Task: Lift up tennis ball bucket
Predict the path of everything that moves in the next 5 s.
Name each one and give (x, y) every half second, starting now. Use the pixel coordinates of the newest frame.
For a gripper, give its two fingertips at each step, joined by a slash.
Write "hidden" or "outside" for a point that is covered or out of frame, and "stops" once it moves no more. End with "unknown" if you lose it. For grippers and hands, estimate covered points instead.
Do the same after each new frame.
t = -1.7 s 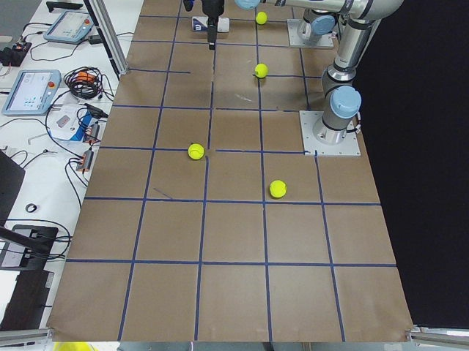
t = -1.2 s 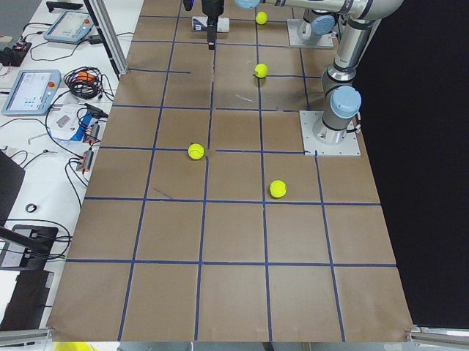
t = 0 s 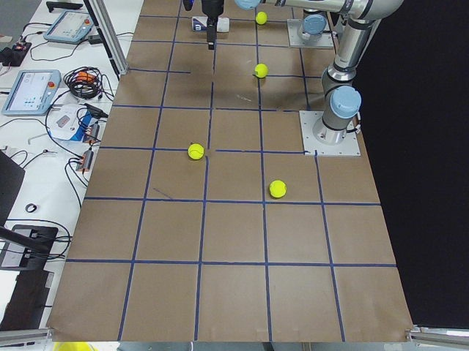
clear tennis ball can with white label: (210, 24) (210, 24) (210, 24) (207, 24) (200, 28) (191, 47) (184, 63) (185, 68) (185, 72) hidden hidden
robot's left gripper: (212, 50)/(213, 36) (212, 50)/(213, 36) (212, 50)/(213, 36) (211, 50)/(213, 36) (211, 50)/(213, 36) (211, 50)/(213, 36) (211, 51)/(213, 36) (207, 67)/(209, 51) (196, 86)/(197, 70) (187, 89)/(186, 72) (187, 86)/(186, 68)
robot's right gripper: (213, 14)/(214, 5) (210, 25)/(211, 16) (208, 31)/(209, 22) (207, 29)/(207, 23) (198, 32)/(194, 27) (191, 48)/(182, 44) (191, 64)/(181, 62) (194, 68)/(181, 65) (193, 65)/(177, 60) (183, 38)/(167, 30) (188, 13)/(174, 3)

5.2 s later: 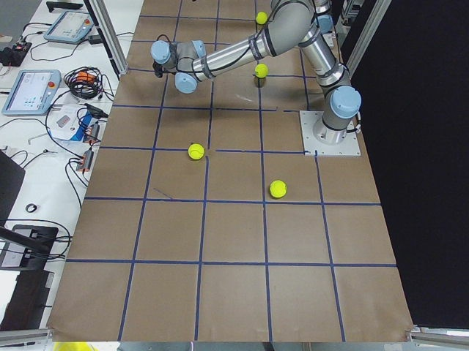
clear tennis ball can with white label: hidden hidden hidden (177, 38) (176, 47) (176, 57) (178, 63) (179, 70) stops
robot's left gripper: (186, 84)/(185, 67) (187, 77)/(186, 65) (184, 58)/(184, 57) (178, 33)/(178, 32) (176, 31)/(176, 30) (181, 41)/(182, 41) (183, 51)/(184, 51) (183, 55)/(186, 52) (179, 45)/(188, 37) (200, 41)/(207, 29) (215, 54)/(219, 41)
robot's right gripper: (194, 1)/outside outside stops

